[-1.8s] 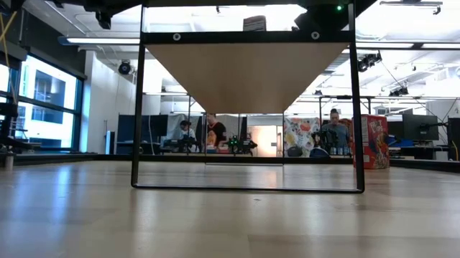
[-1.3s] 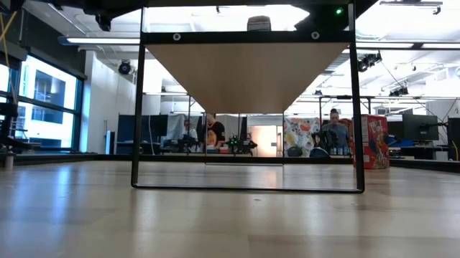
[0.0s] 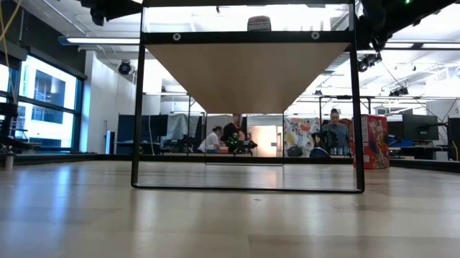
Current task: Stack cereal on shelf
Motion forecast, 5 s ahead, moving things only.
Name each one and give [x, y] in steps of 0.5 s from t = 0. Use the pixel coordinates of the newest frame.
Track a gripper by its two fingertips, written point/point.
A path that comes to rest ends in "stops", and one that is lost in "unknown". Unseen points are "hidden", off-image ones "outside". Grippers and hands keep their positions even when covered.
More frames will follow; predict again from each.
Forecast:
robot's left gripper: [147, 8]/outside outside [14, 6]/outside outside outside outside outside outside outside outside outside
robot's right gripper: [326, 50]/[326, 51] [328, 67]/[331, 68] [328, 68]/[331, 70] stops

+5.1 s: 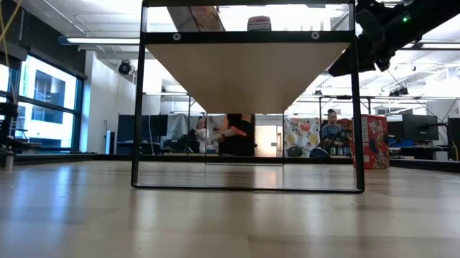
pink cereal box: [195, 14] [200, 24] [205, 33] [212, 36] [218, 37] [222, 38] [222, 38] [222, 38] [223, 36] stops
robot's left gripper: [184, 2]/outside [199, 32]/[208, 26] [204, 40]/[212, 35] [209, 38]/[220, 30] [207, 31]/[218, 21] outside [184, 55]/[184, 55] [203, 64]/[203, 64] [205, 58]/[205, 58] [209, 40]/[209, 40] [171, 2]/[171, 2]
robot's right gripper: [328, 71]/[332, 74] [329, 71]/[332, 74] [329, 72]/[333, 75] [329, 72]/[333, 75] [329, 72]/[332, 75] [329, 72]/[333, 75] [329, 73]/[333, 76] [330, 73]/[333, 76] [330, 73]/[333, 76] [330, 73]/[333, 76] [323, 61]/[326, 65]

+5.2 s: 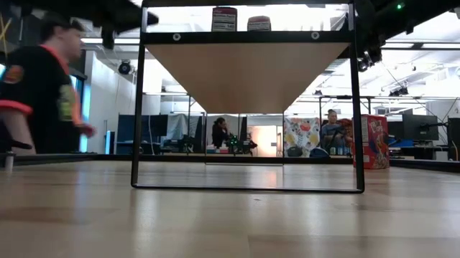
robot's left gripper: [159, 21]/[159, 21] [152, 23]/[152, 23] [152, 18]/[152, 18] [152, 18]/[152, 18] [152, 19]/[152, 19] [152, 19]/[152, 19] [152, 19]/[152, 19] [151, 22]/[151, 22] [151, 26]/[151, 26] stops
robot's right gripper: [319, 52]/[322, 56] [322, 50]/[334, 58] [350, 79]/[376, 87] [349, 107]/[378, 112] [355, 114]/[385, 120] [359, 98]/[390, 101] [347, 93]/[376, 96] [358, 98]/[359, 98] [380, 117]/[366, 116] [378, 129]/[363, 128] [376, 130]/[368, 130]

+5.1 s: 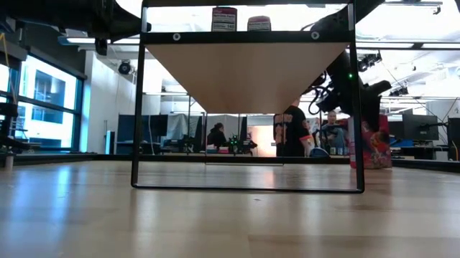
red Froot Loops cereal box: [370, 141] [376, 129] [373, 101] [348, 47] [294, 3] [272, 4] [280, 6] [287, 7] [299, 12] [297, 12] [291, 14]
robot's right gripper: [378, 129]/[371, 129] [386, 120]/[380, 121] [386, 93]/[379, 95] [371, 26]/[364, 32] outside outside outside outside outside outside/[322, 1] outside

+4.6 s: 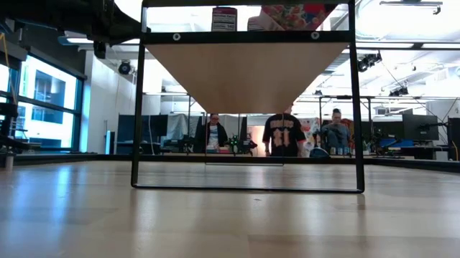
red Froot Loops cereal box: [296, 11] [290, 14] [289, 14] [291, 15] [293, 19] [269, 25] stops
robot's right gripper: outside/[321, 1] outside outside outside/[320, 3] outside/[314, 12] outside/[324, 9] outside outside [302, 15]/[302, 15] [293, 27]/[293, 27] [293, 45]/[293, 45]

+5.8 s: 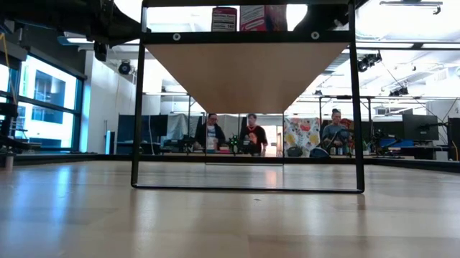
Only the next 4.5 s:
robot's right gripper: [283, 46]/[283, 46] [296, 19]/[296, 19] [280, 36]/[280, 36] [283, 39]/[283, 39] [393, 43]/[393, 43] [450, 25]/[450, 25] [440, 43]/[445, 51] outside outside outside

